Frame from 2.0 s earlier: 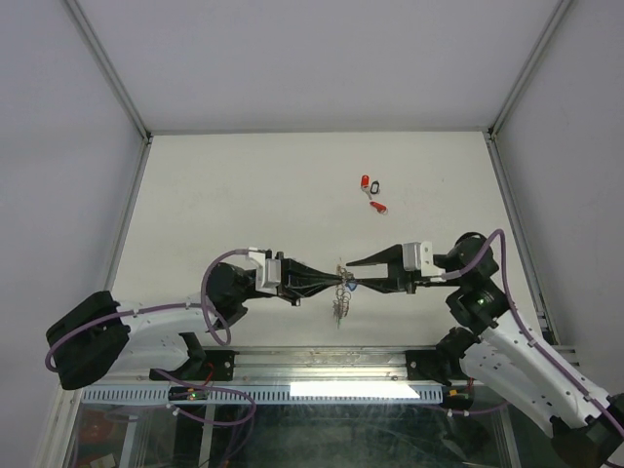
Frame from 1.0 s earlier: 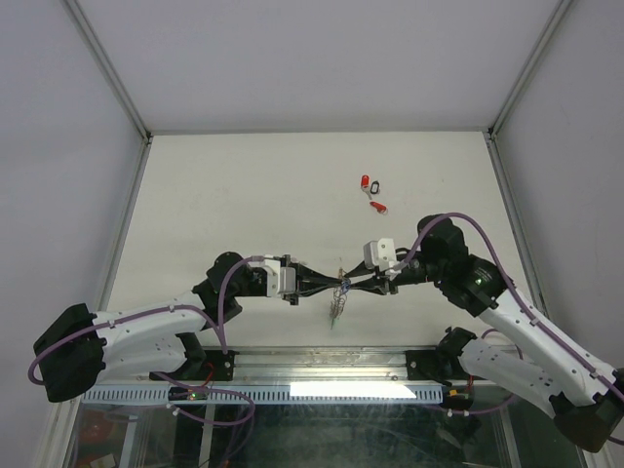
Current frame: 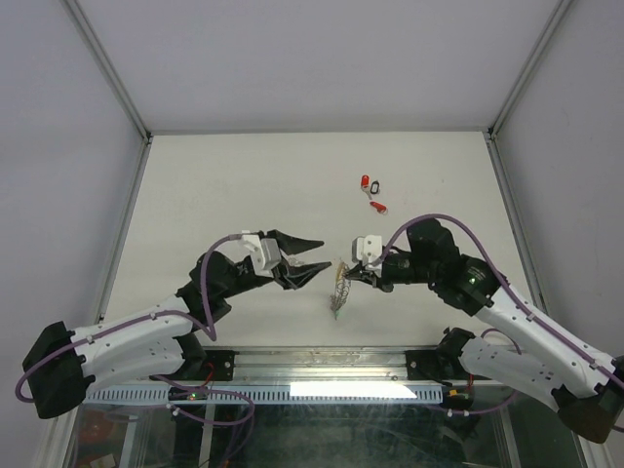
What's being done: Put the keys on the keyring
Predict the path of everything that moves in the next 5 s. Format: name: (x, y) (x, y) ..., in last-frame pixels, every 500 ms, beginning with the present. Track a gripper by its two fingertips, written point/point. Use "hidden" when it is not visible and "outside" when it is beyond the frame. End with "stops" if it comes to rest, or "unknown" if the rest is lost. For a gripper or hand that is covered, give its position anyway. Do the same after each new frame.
large keyring with small rings and tagged keys: (340, 290) (345, 294) (345, 293) (345, 292) (345, 293) (344, 294) (343, 294) (344, 294) (342, 290) (334, 297) (331, 299)
key with red tag: (294, 268) hidden (294, 268) (294, 268) (295, 268) (296, 268) (298, 268) (297, 257) (310, 244) (320, 249) (318, 262)
robot's left gripper: (324, 242)/(330, 259) (301, 249)/(311, 257) (280, 245)/(294, 246) (275, 258)/(290, 259) (284, 258)/(296, 260) (287, 262)/(295, 263) (288, 266)/(292, 266) (288, 265)/(289, 265) (316, 238)/(316, 239) (317, 242)/(317, 244) (317, 257)/(317, 258)
robot's right gripper: (346, 276)/(346, 276) (351, 276)/(351, 276) (351, 275)/(351, 275) (350, 275)/(350, 275) (348, 277)/(348, 277) (348, 277)/(348, 277) (347, 278)/(347, 278) (348, 278)/(348, 278) (347, 274)/(347, 274) (337, 284)/(337, 284) (332, 287)/(332, 287)

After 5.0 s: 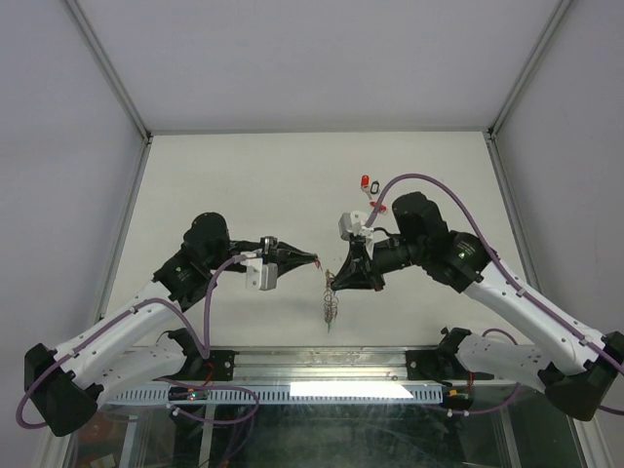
robot's left gripper: (318, 258)/(318, 259) (320, 266)/(320, 267) (322, 274)/(322, 275) (323, 275)/(322, 277) (322, 276)/(322, 277) (321, 274)/(321, 276) (321, 278)/(320, 279) (320, 258)/(320, 260) (324, 264)/(323, 266) (321, 272)/(321, 273) (322, 273)/(321, 275)
robot's right gripper: (331, 286)/(331, 286) (324, 283)/(324, 283) (324, 284)/(324, 284) (324, 284)/(324, 284) (324, 284)/(324, 284) (327, 278)/(327, 278) (329, 272)/(329, 272) (336, 287)/(336, 287) (327, 282)/(327, 282) (322, 287)/(322, 287) (323, 288)/(323, 288)

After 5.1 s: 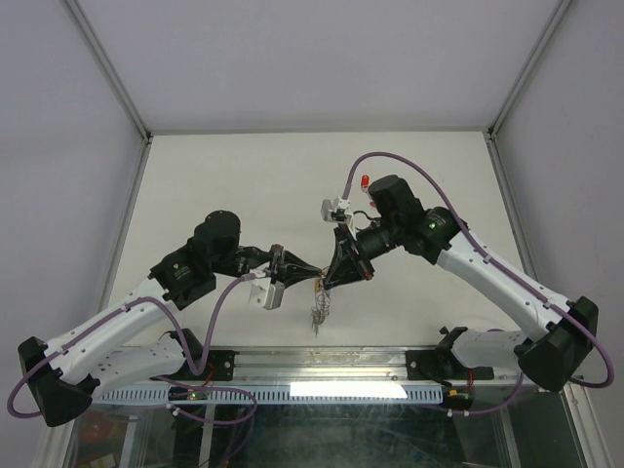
large keyring with small rings and tagged keys: (321, 304) (326, 296) (326, 295) (325, 295) (328, 292) (331, 286) (331, 285) (337, 286) (331, 282) stops
key with red tag: (322, 273) (324, 267) (321, 269) (321, 270) (323, 271) (322, 273) (320, 272) (323, 260) (320, 267) (320, 271) (320, 272)
robot's left gripper: (322, 273)/(321, 274) (322, 274)/(321, 275) (321, 275)/(321, 277) (321, 276)/(321, 277) (321, 273)/(321, 275) (319, 277)/(318, 278) (318, 271)/(317, 272) (317, 252)/(317, 253) (317, 261)/(317, 262) (320, 268)/(319, 270) (320, 270)/(320, 271)
robot's right gripper: (324, 285)/(324, 285) (325, 282)/(325, 282) (325, 282)/(325, 282) (326, 282)/(326, 282) (327, 274)/(327, 274) (330, 267)/(330, 267) (332, 269)/(332, 269) (343, 267)/(343, 267) (343, 259)/(343, 259) (330, 268)/(330, 268) (331, 265)/(331, 265)

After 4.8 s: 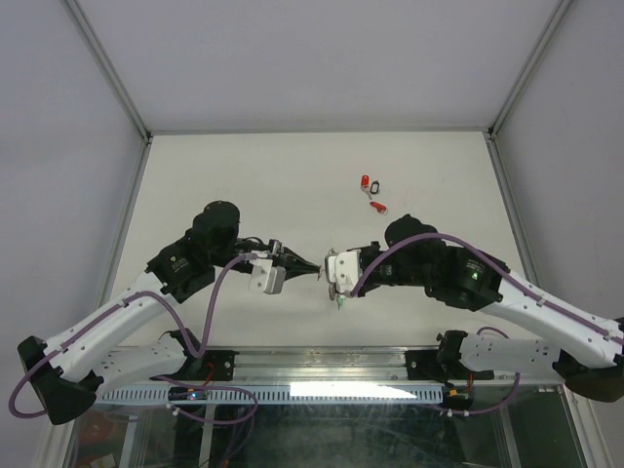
large keyring with small rings and tagged keys: (332, 280) (325, 290) (323, 276) (334, 276) (325, 282) (326, 269) (329, 273) (326, 279) stops

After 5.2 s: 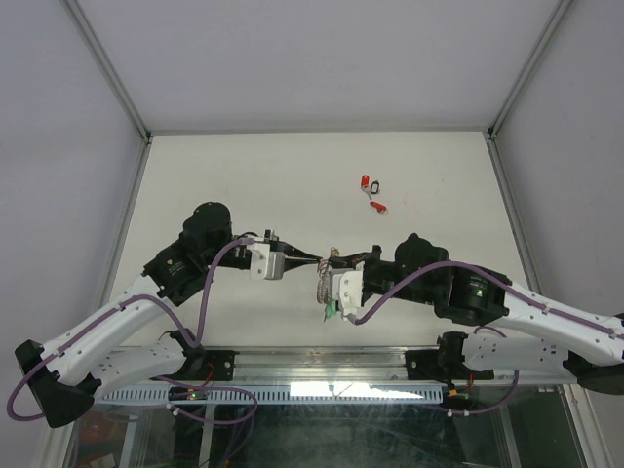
large keyring with small rings and tagged keys: (327, 281) (327, 278) (328, 277) (329, 281) (327, 271) (327, 267) (328, 265) (327, 266) (321, 272) stops
robot's left gripper: (321, 259)/(321, 261) (322, 259)/(322, 261) (323, 259)/(323, 260) (323, 257)/(323, 258) (323, 256)/(323, 258) (321, 256)/(321, 257) (320, 257)/(320, 258) (312, 246)/(313, 252) (318, 257)/(318, 264) stops
robot's right gripper: (329, 260)/(329, 260) (328, 261)/(328, 261) (329, 261)/(329, 261) (329, 263)/(329, 263) (327, 263)/(327, 263) (327, 257)/(327, 257) (332, 242)/(332, 242) (330, 250)/(330, 250) (323, 259)/(323, 259) (320, 262)/(320, 262) (319, 262)/(319, 262)

